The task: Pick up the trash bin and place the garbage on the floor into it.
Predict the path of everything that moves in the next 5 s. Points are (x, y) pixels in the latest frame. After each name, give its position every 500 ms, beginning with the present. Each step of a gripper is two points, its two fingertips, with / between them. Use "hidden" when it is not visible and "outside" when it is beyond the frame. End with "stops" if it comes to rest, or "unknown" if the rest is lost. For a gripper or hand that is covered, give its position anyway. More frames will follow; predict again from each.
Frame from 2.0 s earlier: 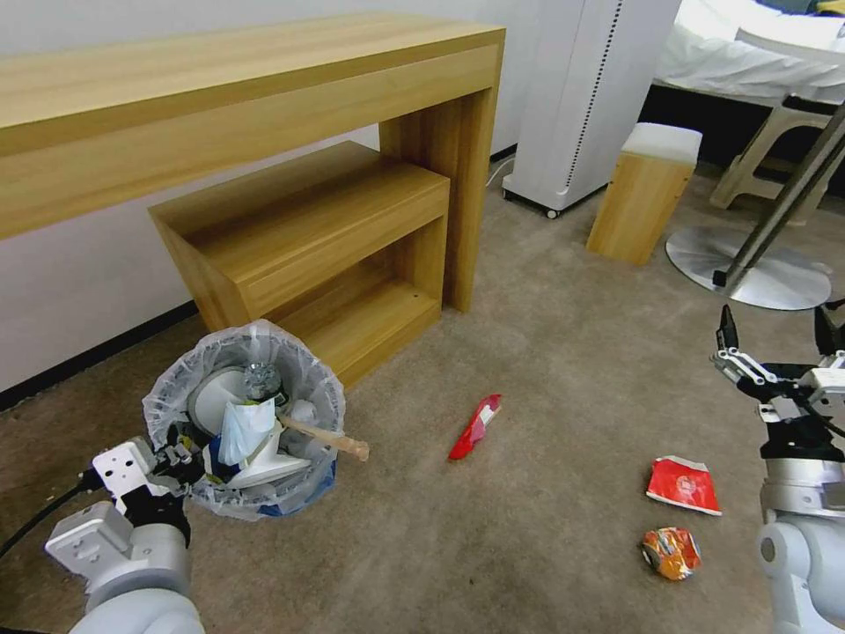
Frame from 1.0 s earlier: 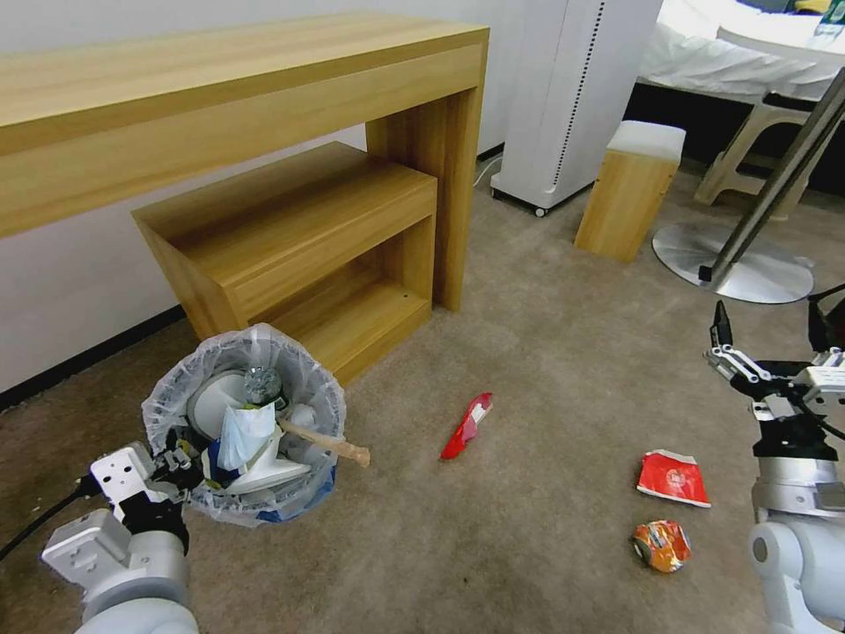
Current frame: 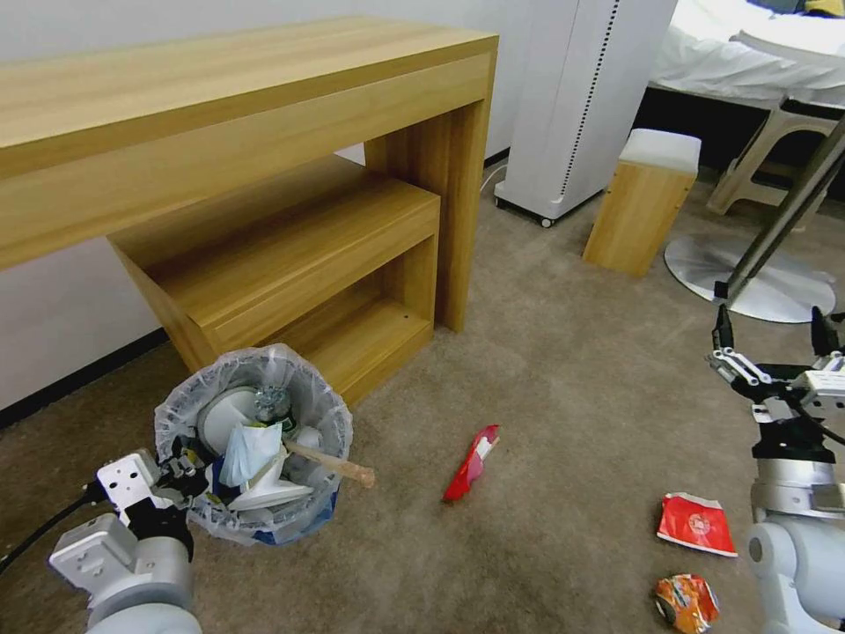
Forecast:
blue trash bin with plastic liner: (253, 445) (248, 481) (245, 510) (253, 509) (262, 509) (263, 514) (263, 514) (263, 507) (276, 502) (308, 498) (305, 498)
long red wrapper: (471, 462) (471, 461) (470, 460) (470, 460) (470, 460) (470, 460) (469, 461) (470, 453) (474, 401) (396, 353) (287, 369)
robot's left gripper: (175, 441)/(176, 441) (166, 461)/(167, 460) (185, 507)/(186, 507) (191, 507)/(191, 506) (194, 505)/(195, 505) (189, 513)/(190, 512) (191, 513)/(191, 512) (190, 506)/(191, 506) (200, 501)/(200, 500) (237, 494)/(238, 494) (234, 491)/(235, 490)
robot's right gripper: (812, 313)/(719, 311) (791, 315)/(703, 313) (715, 334)/(642, 338) (533, 426)/(492, 411) (503, 465)/(465, 444) (476, 476)/(444, 455) (480, 475)/(460, 463) (472, 462)/(472, 462) (483, 424)/(482, 424) (395, 365)/(395, 366) (285, 391)/(285, 391)

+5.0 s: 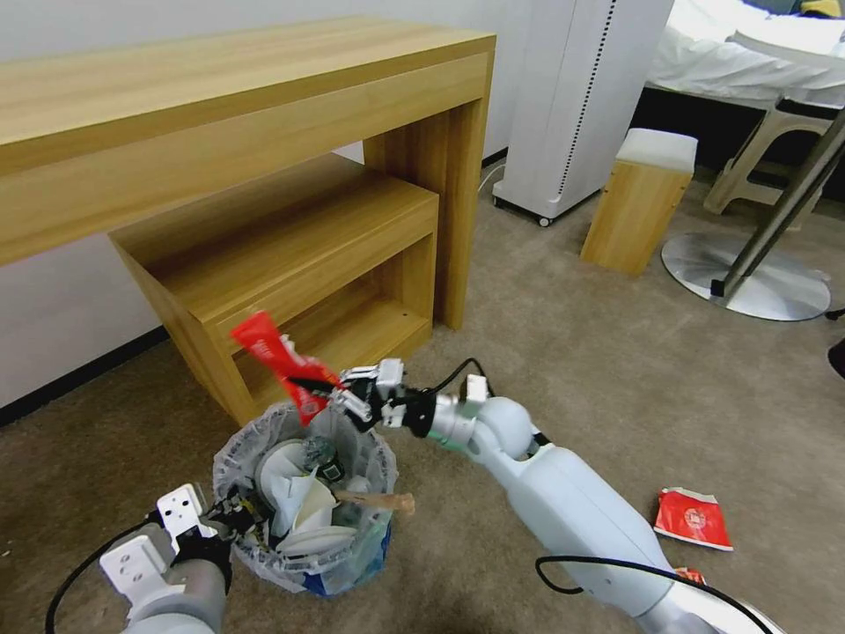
blue trash bin with plastic liner: (305, 498) (304, 495) (302, 492) (295, 490) (287, 482) (279, 469) (284, 472) (287, 468) (286, 468) (284, 471) (281, 475)
long red wrapper: (287, 369) (284, 416) (286, 433) (279, 438) (271, 431) (264, 420) (268, 423) (271, 417) (269, 419) (267, 422) (266, 425)
crushed orange can: (683, 596) (683, 596) (683, 596) hidden (683, 596) (683, 596) (680, 594) (635, 556) (576, 521) (541, 501) (541, 501)
flattened red paper cup: (692, 518) (692, 518) (692, 518) (692, 518) (692, 518) (692, 518) (689, 516) (639, 482) (573, 452) (533, 433) (533, 433)
robot's left gripper: (234, 491)/(235, 490) (237, 492)/(237, 492) (235, 492)/(236, 492) (223, 488)/(224, 488) (218, 483)/(218, 482) (209, 468)/(209, 468) (214, 470)/(214, 469) (217, 466)/(217, 466) (217, 469)/(217, 469) (214, 471)/(215, 471) (209, 476)/(210, 476)
robot's right gripper: (285, 391)/(285, 391) (299, 417)/(296, 427) (308, 419)/(295, 466) (408, 320)/(374, 363) (630, 297)/(571, 301) (791, 323)/(701, 322) (792, 321)/(704, 318) (776, 327)/(692, 324) (753, 334)/(671, 334) (678, 357)/(610, 363) (582, 445)/(536, 468)

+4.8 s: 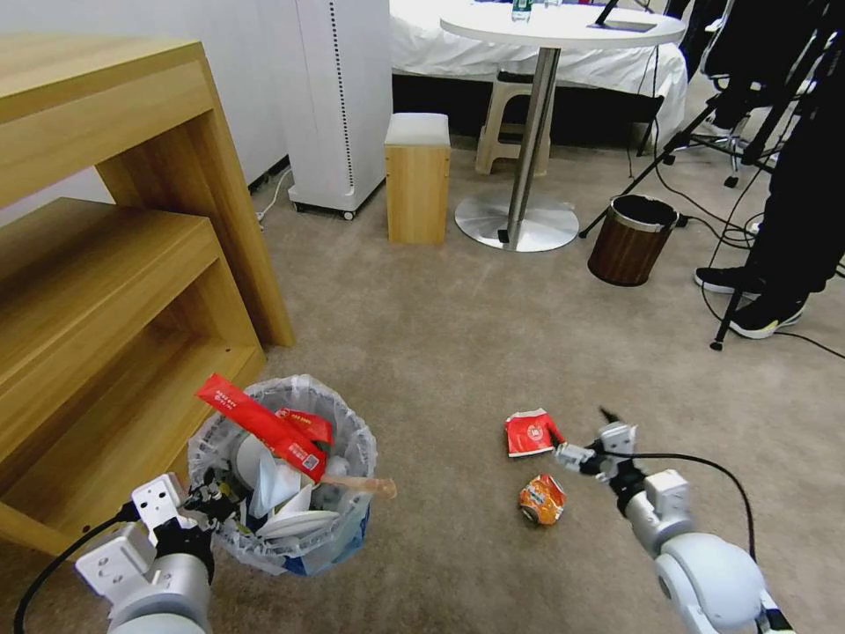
crushed orange can: (541, 501) (541, 501) (541, 501) (541, 501) (540, 500) (535, 498) (522, 485) (459, 423) (359, 400) (325, 431) (328, 454)
robot's right gripper: (625, 387)/(567, 399) (582, 474)/(543, 503) (579, 481)/(545, 515) (540, 485)/(508, 515) (542, 505)/(512, 538) (534, 509)/(518, 525) (531, 514)/(528, 517) (452, 440)/(451, 445) (363, 417)/(362, 423) (345, 446)/(342, 472) (420, 334)/(395, 380)

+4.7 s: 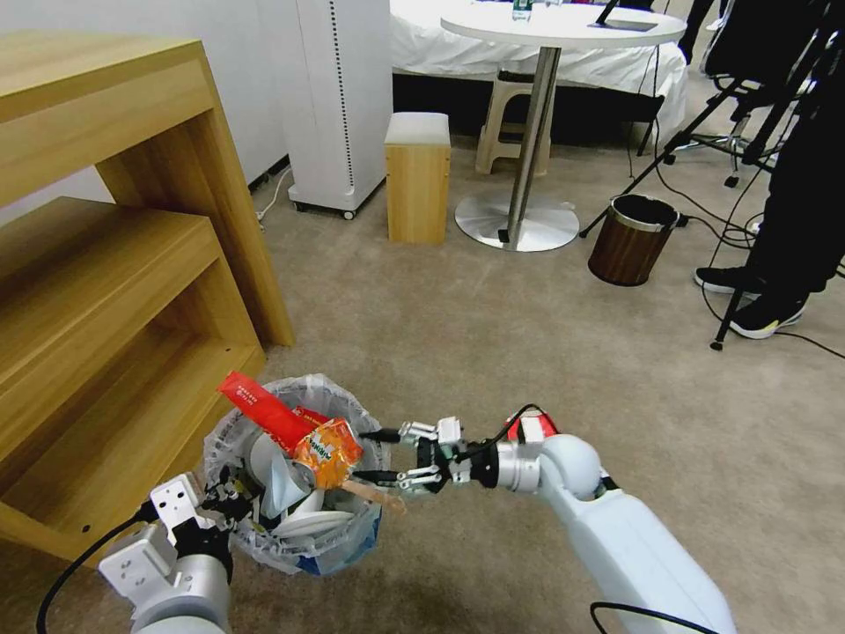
robot's right gripper: (367, 434)/(362, 474) (511, 280)/(466, 312) (673, 323)/(608, 336) (622, 390)/(573, 403) (626, 408)/(581, 404) (574, 388)/(536, 383) (541, 417)/(513, 393) (532, 423)/(510, 392) (534, 436)/(519, 407) (538, 432)/(528, 406) (542, 422)/(540, 415)

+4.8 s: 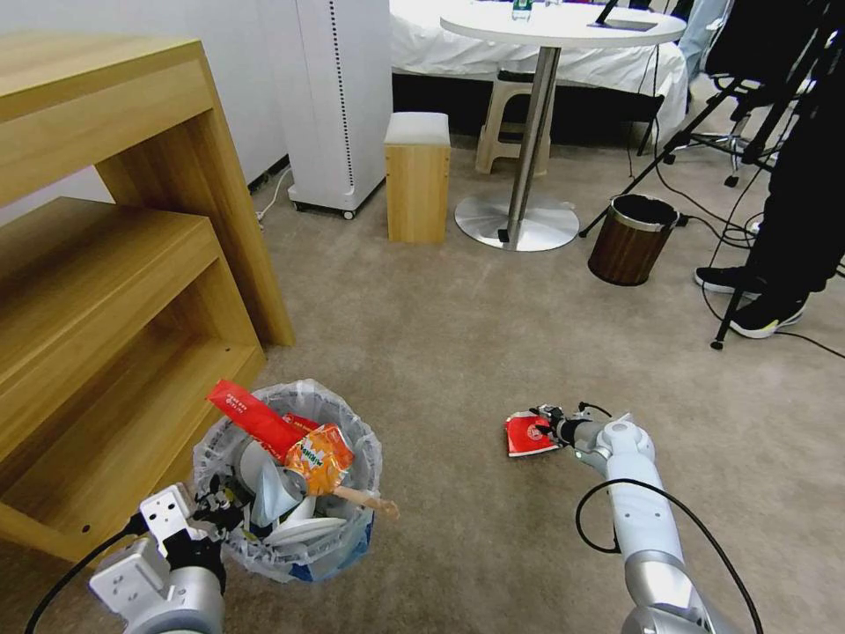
blue trash bin with plastic liner: (288, 481) (287, 479) (287, 478) (287, 477) (296, 479) (306, 482) (307, 489) (299, 493) (302, 504) (313, 509) (298, 509)
long red wrapper: (272, 429) (271, 428) (270, 426) (269, 424) (280, 426) (291, 429) (289, 437) (281, 441) (289, 452) (301, 462) (281, 464)
crushed orange can: (319, 458) (319, 457) (319, 455) (318, 453) (328, 457) (337, 461) (336, 467) (327, 468) (328, 478) (337, 485) (319, 485)
flattened red paper cup: (533, 433) (512, 403) (491, 372) (470, 342) (389, 383) (308, 424) (304, 433) (310, 463) (312, 472) (322, 477) (301, 477)
robot's left gripper: (217, 481)/(217, 481) (217, 480)/(218, 480) (216, 481)/(217, 481) (218, 477)/(218, 476) (240, 477)/(241, 476) (238, 478)/(239, 478) (237, 489)/(238, 489) (219, 481)/(220, 480) (234, 500)/(234, 500) (251, 502)/(251, 502) (220, 492)/(241, 482)
robot's right gripper: (541, 425)/(536, 412) (544, 421)/(544, 421) (539, 409)/(539, 409) (477, 339)/(477, 339) (318, 381)/(318, 381) (314, 436)/(314, 436) (335, 434)/(332, 443) (431, 348)/(418, 388) (593, 251)/(545, 256) (614, 264)/(566, 265) (602, 281)/(555, 281)

